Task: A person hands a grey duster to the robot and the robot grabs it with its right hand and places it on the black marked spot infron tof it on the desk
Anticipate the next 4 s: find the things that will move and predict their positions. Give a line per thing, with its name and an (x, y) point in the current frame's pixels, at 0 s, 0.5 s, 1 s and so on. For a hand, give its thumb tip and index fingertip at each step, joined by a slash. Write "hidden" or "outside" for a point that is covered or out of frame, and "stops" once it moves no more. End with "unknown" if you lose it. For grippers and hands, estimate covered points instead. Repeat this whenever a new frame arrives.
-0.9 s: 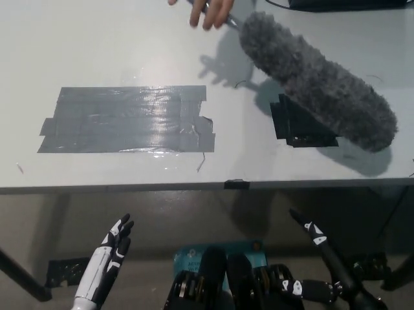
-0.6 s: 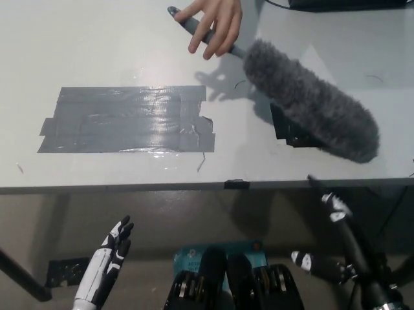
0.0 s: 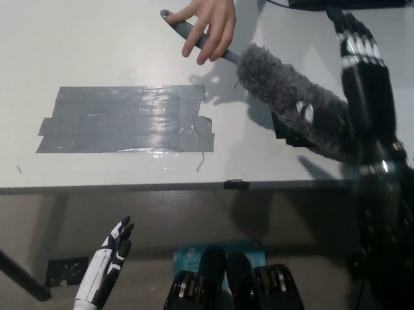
grey fluffy duster: (287, 91) (290, 87) (290, 84) (299, 85) (316, 66) (326, 77) (322, 115) (320, 123) (320, 123)
left robot hand: (128, 241)/(128, 217) (129, 238)/(129, 214) (129, 235)/(130, 212) (130, 235)/(130, 210) (131, 232)/(131, 208) (134, 233)/(132, 207) (141, 234)/(132, 208) (145, 236)/(132, 209) (146, 235)/(132, 207)
right robot hand: (297, 105)/(329, 8) (273, 92)/(291, 5) (262, 102)/(277, 30) (281, 101)/(291, 49) (302, 88)/(304, 25) (314, 100)/(308, 41) (297, 127)/(295, 75) (281, 121)/(280, 64) (287, 65)/(306, 8)
human hand: (168, 20)/(185, 55) (167, 18)/(187, 54) (166, 12)/(188, 49) (175, 21)/(195, 54) outside outside outside outside outside

